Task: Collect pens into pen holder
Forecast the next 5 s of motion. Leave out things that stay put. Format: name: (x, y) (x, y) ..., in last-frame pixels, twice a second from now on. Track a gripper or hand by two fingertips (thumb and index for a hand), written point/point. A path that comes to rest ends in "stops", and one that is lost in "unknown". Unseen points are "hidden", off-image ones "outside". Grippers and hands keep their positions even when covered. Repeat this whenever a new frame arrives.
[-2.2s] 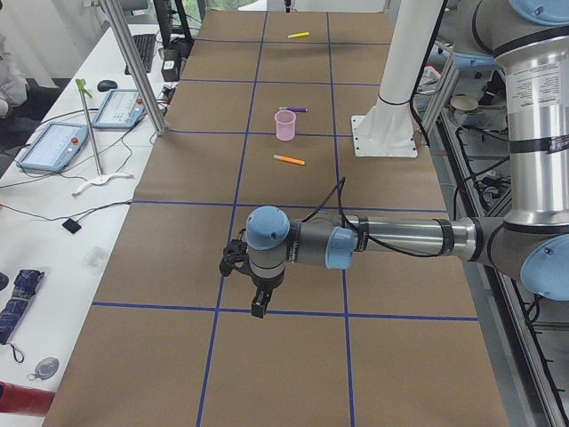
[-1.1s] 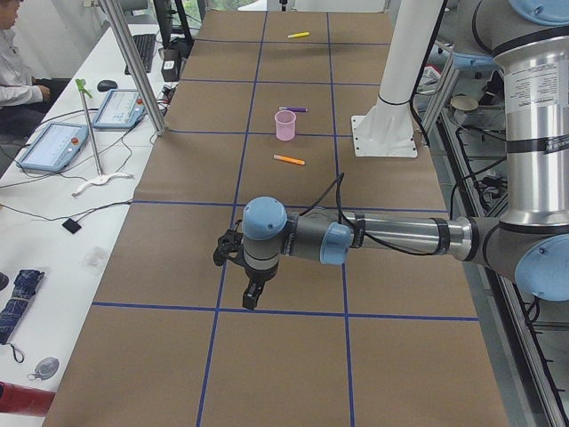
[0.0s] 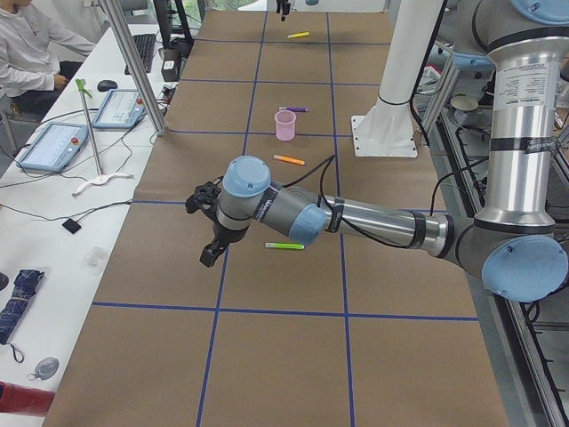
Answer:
yellow pen: (299, 35) (299, 35) (299, 35) (299, 35) (299, 35) (289, 33) (279, 31) (272, 42) (266, 56) (264, 71) (269, 87)
hand on the left: (65, 78)/(68, 84) (76, 71)/(77, 75) stops
hand on the right: outside outside outside outside (42, 4)/(44, 0) (55, 23)/(60, 22) (70, 42)/(76, 44) (75, 50)/(81, 53) (77, 55)/(83, 58) stops
robot's right gripper: (284, 23)/(280, 16) (290, 28)/(287, 21) (293, 34)/(289, 28) (295, 37)/(291, 32) (295, 37)/(293, 33) (293, 37)/(292, 36) (278, 34)/(278, 33) (262, 29)/(262, 28) (255, 47)/(255, 47) (261, 84)/(261, 83) (265, 104)/(265, 103)

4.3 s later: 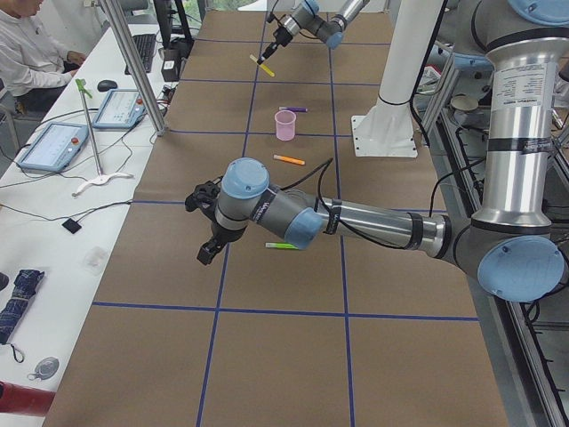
yellow pen: (262, 65) (267, 81) (271, 97) (276, 109) (280, 115) (284, 121) stops
green pen: (284, 246) (284, 246) (284, 246) (284, 246) (284, 246) (284, 246) (284, 246) (284, 246) (284, 243) (278, 229) (273, 215)
hand on the left: (76, 71)/(76, 76) (76, 71)/(76, 76) (76, 71)/(76, 76) (76, 71)/(76, 76) (76, 71)/(76, 76) (76, 71)/(76, 76) (75, 67)/(77, 72) (74, 63)/(77, 68) (70, 57)/(74, 61) (52, 40)/(52, 41) (34, 22)/(30, 21)
robot's left gripper: (208, 262)/(230, 240) (208, 263)/(231, 241) (209, 264)/(232, 242) (209, 264)/(231, 242) (207, 261)/(230, 240) (215, 256)/(235, 235) (241, 247)/(251, 223) (260, 254)/(265, 231) (270, 255)/(275, 234) (274, 252)/(277, 240) (275, 245)/(276, 241)
robot's right gripper: (258, 72)/(258, 71) (263, 99)/(263, 98) (269, 106)/(269, 106) (270, 106)/(270, 104) (273, 105)/(273, 100) (261, 95)/(264, 88) (248, 65)/(251, 57) (248, 37)/(247, 29) stops

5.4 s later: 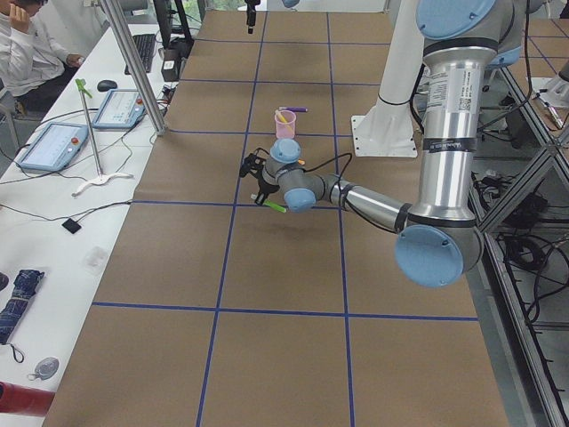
green pen: (269, 204) (271, 158) (273, 111) (275, 94) (277, 99) (279, 103) (282, 113) (285, 123) stops
hand on the right: (76, 60)/(82, 61) (76, 59)/(82, 61) (76, 59)/(82, 61) (79, 56)/(85, 58) (84, 52)/(89, 53) (89, 48)/(94, 48) outside outside outside outside outside
robot's left gripper: (261, 207)/(263, 203) (247, 133)/(250, 130) (258, 99)/(261, 97) (272, 83)/(275, 81) (272, 91)/(276, 90) (274, 96)/(277, 95) (276, 98)/(279, 96) (272, 97)/(286, 91) (267, 95)/(284, 87) (261, 98)/(278, 93) (252, 119)/(269, 111)
robot's right gripper: (249, 34)/(248, 26) (249, 34)/(248, 26) (249, 34)/(247, 26) (248, 34)/(247, 26) (248, 34)/(247, 26) (248, 34)/(247, 26) (249, 34)/(247, 26) (249, 34)/(247, 26) (248, 34)/(247, 26) (249, 40)/(250, 33) (256, 62)/(258, 54)

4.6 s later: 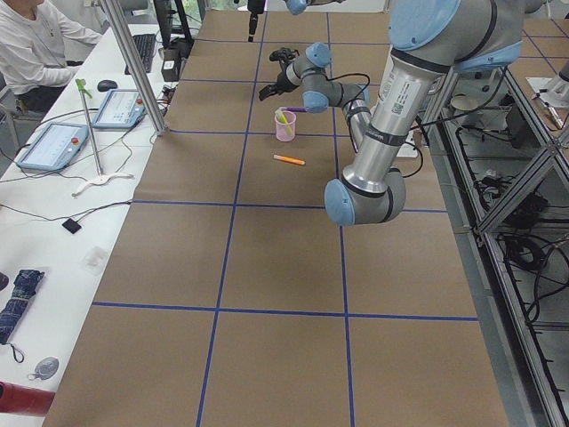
hand on the right: outside outside (59, 76)/(65, 81) (50, 79)/(57, 85) (40, 83)/(47, 89) (38, 85)/(45, 91) (41, 89)/(47, 95) (44, 92)/(49, 98) (48, 96)/(52, 102) (51, 96)/(54, 102) (54, 96)/(56, 102)
robot's left gripper: (260, 100)/(277, 95) (251, 125)/(267, 116) (248, 144)/(263, 133) (248, 142)/(262, 130) (250, 139)/(263, 126) (251, 138)/(263, 125) (251, 137)/(263, 124) (251, 136)/(264, 123) (251, 138)/(264, 125) (249, 145)/(261, 131) (245, 149)/(258, 135)
robot's right gripper: (249, 43)/(250, 36) (259, 66)/(260, 58) (273, 88)/(274, 78) (279, 104)/(280, 93) (282, 110)/(284, 101) (285, 111)/(286, 104) (287, 112)/(288, 106) (286, 110)/(287, 108) (269, 95)/(269, 93) (264, 82)/(264, 81) (272, 89)/(273, 87)

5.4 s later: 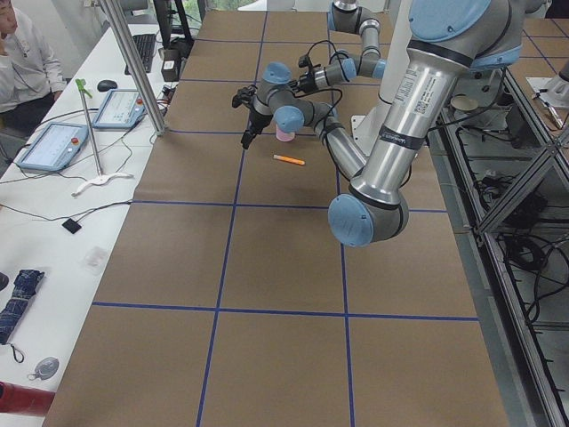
orange pen: (289, 160) (289, 160) (289, 160) (289, 160) (289, 160) (289, 159) (290, 159) (290, 158) (290, 158) (288, 150) (282, 128)
robot's left gripper: (245, 148)/(257, 135) (245, 148)/(258, 135) (253, 149)/(265, 136) (274, 151)/(284, 137) (282, 157)/(289, 143) (281, 158)/(285, 150) (277, 158)/(281, 151) (280, 159)/(283, 153) (281, 160)/(285, 154) (283, 154)/(285, 152) (274, 120)/(276, 117)
robot's right gripper: (272, 96)/(272, 95) (272, 101)/(275, 95) (263, 98)/(268, 90) (249, 81)/(255, 71) (245, 60)/(248, 51) (245, 56)/(247, 47) stops

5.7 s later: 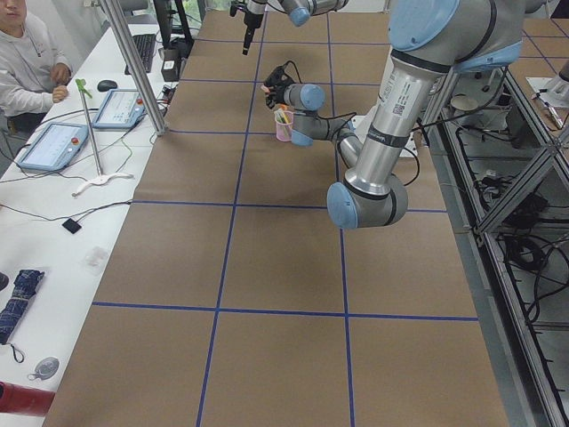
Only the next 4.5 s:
orange pen: (275, 99) (278, 102) (281, 105) (284, 115) (286, 123) hidden hidden hidden (286, 123) (286, 123)
hand on the left: (63, 88)/(68, 93) (63, 89)/(68, 93) (63, 89)/(68, 93) (63, 89)/(68, 93) (63, 89)/(68, 93) (63, 89)/(68, 93) (56, 93)/(61, 98) (49, 98)/(54, 103) (32, 104)/(37, 110) (14, 109)/(18, 116)
hand on the right: (56, 75)/(60, 83) (45, 44)/(48, 42) (35, 16)/(36, 6) (33, 18)/(35, 8) (33, 19)/(35, 10) (36, 18)/(38, 9) (37, 21)/(40, 11) (39, 24)/(41, 14) (48, 51)/(50, 48) (60, 87)/(62, 93)
robot's left gripper: (267, 95)/(269, 92) (276, 95)/(278, 92) (275, 99)/(278, 96) (273, 101)/(276, 98) (269, 105)/(281, 94) (261, 126)/(275, 113) (239, 169)/(253, 155) (212, 208)/(231, 192) (194, 261)/(216, 241) (219, 334)/(236, 303)
robot's right gripper: (244, 55)/(247, 46) (244, 55)/(246, 46) (244, 55)/(247, 46) (244, 55)/(247, 45) (244, 54)/(247, 45) (242, 45)/(244, 35) (249, 28)/(248, 18) (267, 13)/(263, 4) (288, 10)/(285, 2) (292, 12)/(291, 3)

